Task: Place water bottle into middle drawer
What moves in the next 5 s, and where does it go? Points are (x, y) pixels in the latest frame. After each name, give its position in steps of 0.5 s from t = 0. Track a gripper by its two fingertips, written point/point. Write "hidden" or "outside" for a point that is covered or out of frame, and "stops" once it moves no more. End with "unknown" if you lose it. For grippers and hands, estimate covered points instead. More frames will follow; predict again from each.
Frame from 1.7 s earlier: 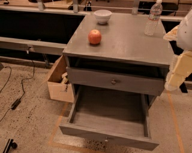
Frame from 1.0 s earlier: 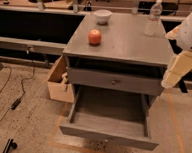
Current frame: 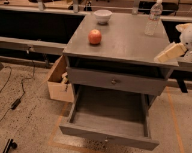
robot gripper: (155, 60)/(176, 27) (155, 52)/(178, 27) (154, 43)/(181, 27) (153, 40)/(181, 25) (152, 36)/(181, 23) (147, 35)/(175, 22) (142, 33)/(171, 22) (140, 30)/(168, 21) (139, 26)/(166, 19) (140, 22)/(163, 18) (143, 20)/(157, 17)

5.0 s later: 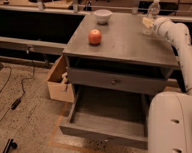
clear plastic water bottle: (152, 18) (152, 19) (153, 19) (152, 22) (152, 24) (152, 28) (153, 35) (156, 43) (159, 47) (152, 61) (138, 81)
robot gripper: (143, 20)/(157, 17) (144, 21)/(157, 17) (145, 23)/(157, 18) (144, 26)/(156, 20) (144, 28)/(155, 23) (144, 33)/(154, 26) (144, 40)/(155, 32) (147, 49)/(158, 40) (149, 53)/(160, 44) (142, 68)/(153, 58) (129, 88)/(139, 77)

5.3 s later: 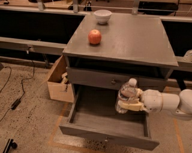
clear plastic water bottle: (126, 97) (121, 100) (119, 105) (116, 111) (111, 114) (108, 113) (105, 111) (103, 110) (99, 109) (97, 109) (96, 110)
robot gripper: (119, 103)/(127, 91) (114, 106)/(121, 95) (112, 111)/(119, 100) (109, 116)/(115, 105) (106, 119)/(110, 108) (103, 118)/(107, 107) (100, 115)/(105, 106) (98, 114)/(102, 104) (95, 113)/(99, 104) (92, 113)/(96, 104) (92, 114)/(96, 105)

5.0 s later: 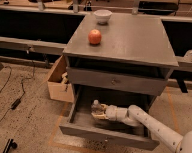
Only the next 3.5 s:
clear plastic water bottle: (96, 110) (97, 111) (98, 112) stops
robot gripper: (92, 114)/(96, 105) (92, 118)/(97, 102) (92, 122)/(98, 99) (94, 123)/(101, 97) (98, 121)/(106, 98) (108, 117)/(112, 106) (123, 114)/(123, 113) (129, 112)/(129, 111)

